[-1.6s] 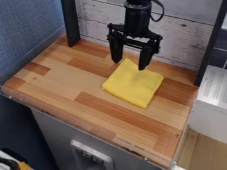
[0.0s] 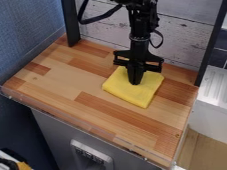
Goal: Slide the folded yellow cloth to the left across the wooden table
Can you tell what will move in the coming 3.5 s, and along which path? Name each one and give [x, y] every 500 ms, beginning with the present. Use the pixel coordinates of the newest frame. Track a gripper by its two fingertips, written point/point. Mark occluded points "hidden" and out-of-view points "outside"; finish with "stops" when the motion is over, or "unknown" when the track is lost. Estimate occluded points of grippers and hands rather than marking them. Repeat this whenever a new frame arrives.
folded yellow cloth: [134, 83] [123, 83] [101, 82] [85, 82] [76, 84] [68, 85] stops
black robot gripper: [133, 84]/[137, 84] [120, 84]/[124, 84] [98, 84]/[102, 84] [83, 83]/[87, 84] [77, 84]/[81, 85] [76, 85]/[80, 86] [98, 89]/[101, 89] [104, 91]/[108, 92]

